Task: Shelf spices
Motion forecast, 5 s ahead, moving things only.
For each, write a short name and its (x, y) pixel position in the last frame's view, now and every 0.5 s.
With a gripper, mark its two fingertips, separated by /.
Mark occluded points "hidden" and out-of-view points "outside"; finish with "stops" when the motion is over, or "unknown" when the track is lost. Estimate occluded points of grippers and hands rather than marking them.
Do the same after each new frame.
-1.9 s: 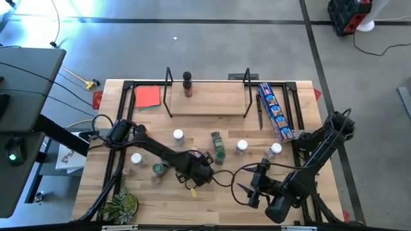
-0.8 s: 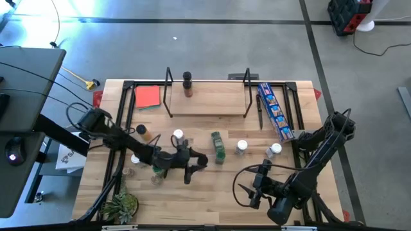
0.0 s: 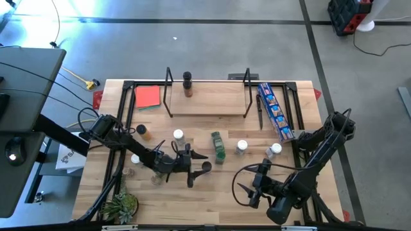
robot's left gripper: (208, 158)/(209, 171) (210, 162)/(209, 176) (210, 157)/(210, 170) (210, 159)/(210, 172) (208, 160)/(209, 172) (209, 162)/(209, 172) (204, 147)/(206, 156) (188, 98)/(193, 105) (189, 89)/(194, 95) (183, 94)/(190, 99) (186, 94)/(192, 99)

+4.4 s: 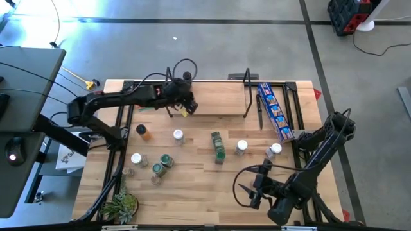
robot's left gripper: (187, 93)/(193, 98) (186, 95)/(192, 99) (184, 93)/(191, 98) (186, 89)/(193, 95) (188, 94)/(193, 100) (185, 99)/(187, 102) (185, 99)/(187, 102) (188, 132)/(190, 135) (181, 158)/(182, 162) (151, 134)/(153, 138) (140, 124)/(149, 133)
robot's right gripper: (239, 183)/(244, 169) (238, 182)/(243, 168) (238, 182)/(243, 168) (238, 182)/(243, 168) (238, 182)/(243, 168) (238, 182)/(243, 168) (238, 182)/(243, 168) (239, 179)/(243, 166) (226, 174)/(230, 160) stops

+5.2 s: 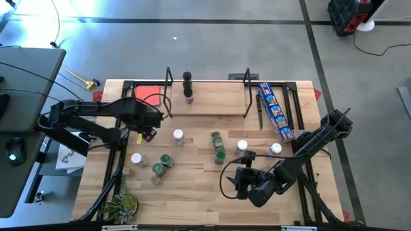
black-capped orange spice jar: hidden hidden hidden (164, 129) (184, 122) hidden hidden hidden hidden (187, 105) (187, 105)
robot's left gripper: (134, 123)/(144, 131) (137, 126)/(146, 133) (139, 127)/(145, 132) (156, 124)/(162, 129) (185, 104)/(190, 111) (185, 98)/(191, 105) (185, 97)/(191, 105) (184, 95)/(190, 103) (182, 91)/(189, 100) (173, 89)/(180, 99) (168, 93)/(174, 99)
robot's right gripper: (227, 176)/(230, 162) (227, 176)/(230, 162) (227, 176)/(230, 162) (227, 176)/(229, 162) (227, 177)/(230, 163) (227, 178)/(230, 164) (228, 180)/(231, 166) (228, 180)/(231, 166) (228, 180)/(231, 166) (214, 165)/(215, 153) (202, 111)/(203, 107)

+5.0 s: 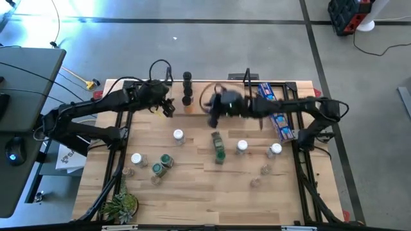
robot's left gripper: (168, 92)/(174, 99) (169, 95)/(175, 102) (172, 93)/(178, 100) (173, 93)/(178, 99) (173, 93)/(178, 99) (175, 97)/(180, 105) stops
robot's right gripper: (202, 108)/(204, 105) (198, 95)/(198, 95) (194, 96)/(194, 96) (194, 96)/(194, 96) (193, 97)/(193, 97) (193, 95)/(193, 95) (192, 117)/(192, 117) (188, 112)/(188, 112) stops

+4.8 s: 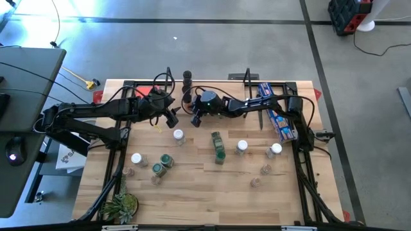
white-capped spice jar: (274, 151) (274, 151) (274, 151) hidden hidden hidden hidden hidden hidden hidden (211, 99)
white-capped spice jar: (241, 148) hidden hidden hidden (241, 148) (241, 148) (241, 148) (241, 148) (233, 146) (232, 141) (232, 141)
robot's left gripper: (175, 99)/(180, 107) (176, 103)/(181, 111) (179, 111)/(183, 119) (183, 115)/(187, 122) (184, 116)/(188, 124) (185, 118)/(189, 126) (186, 119)/(190, 127) (186, 119)/(190, 126) (187, 119)/(191, 126) (185, 123)/(188, 131) (185, 124)/(188, 131)
robot's right gripper: (188, 108)/(188, 108) (194, 113)/(194, 113) (228, 132)/(228, 132) (234, 140)/(234, 140) (268, 149)/(269, 137) (282, 156)/(277, 142) (280, 155)/(273, 143) (271, 153)/(269, 145) (232, 125)/(231, 117) (217, 104)/(216, 97) (212, 103)/(212, 95)

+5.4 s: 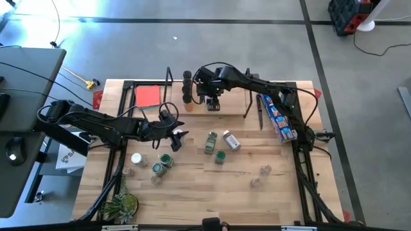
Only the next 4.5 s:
white-capped spice jar: (210, 99) (211, 99) (210, 98) (209, 98) (207, 96) (205, 90) stops
robot's left gripper: (185, 123)/(188, 131) (185, 124)/(188, 132) (182, 126)/(186, 135) (183, 124)/(187, 132) (183, 123)/(187, 131) (183, 123)/(187, 131) (183, 123)/(187, 131) (185, 122)/(189, 130) (203, 95)/(205, 99) (207, 81)/(207, 81)
robot's right gripper: (209, 102)/(209, 92) (214, 99)/(213, 89) (222, 105)/(225, 96) (214, 108)/(218, 100) (205, 101)/(210, 94) (203, 94)/(209, 87) (201, 88)/(205, 81) (201, 81)/(206, 72) (233, 102)/(239, 93) (238, 121)/(243, 114)

